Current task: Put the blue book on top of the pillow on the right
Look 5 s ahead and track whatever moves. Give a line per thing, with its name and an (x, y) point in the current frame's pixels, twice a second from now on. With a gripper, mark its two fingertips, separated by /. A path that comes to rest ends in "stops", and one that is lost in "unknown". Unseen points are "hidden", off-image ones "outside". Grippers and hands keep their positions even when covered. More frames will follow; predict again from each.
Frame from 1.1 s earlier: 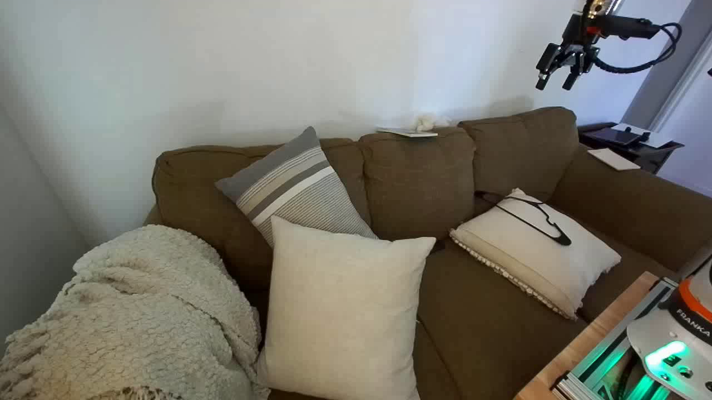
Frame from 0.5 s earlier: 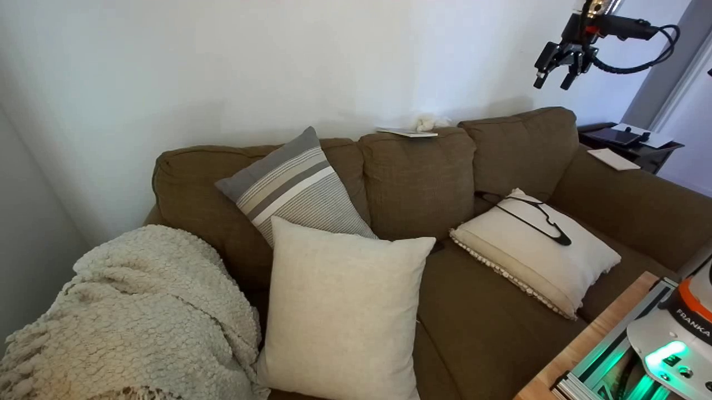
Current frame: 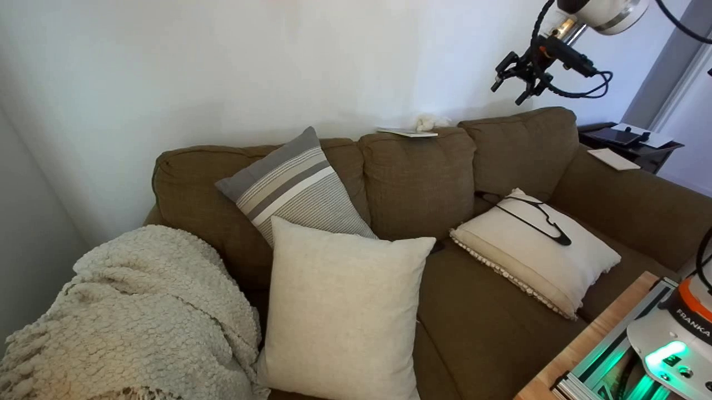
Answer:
blue book: (407, 132) (407, 132) (407, 132) (407, 132) (407, 132) (407, 132) (407, 132) (405, 127) (403, 121) hidden (497, 149)
gripper: (515, 105)/(493, 93) (483, 128)/(464, 112) (472, 127)/(453, 111) (443, 146)/(430, 129) (436, 141)/(425, 123) (431, 147)/(424, 127) (418, 139)/(416, 126) (415, 127)/(414, 124) (422, 107)/(422, 104) (460, 118)/(460, 115) (504, 157)/(504, 154)

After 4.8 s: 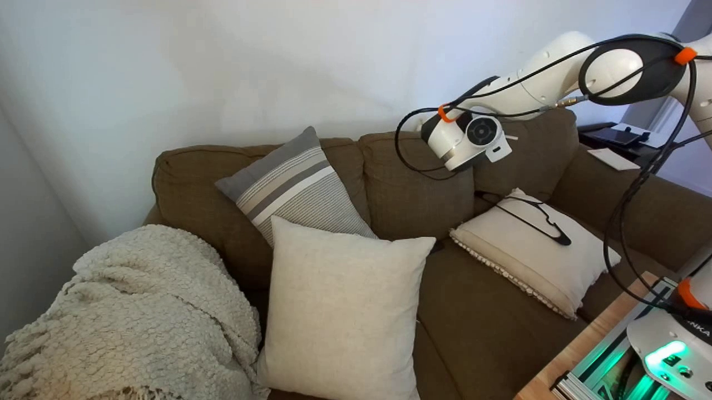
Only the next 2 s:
blue book: (491, 137) (507, 168) (513, 181) (528, 199) (531, 196)
gripper: (489, 134)/(489, 131) (508, 172)/(509, 169) (507, 176)/(508, 173) (527, 193)/(527, 190) (523, 184)/(525, 177)

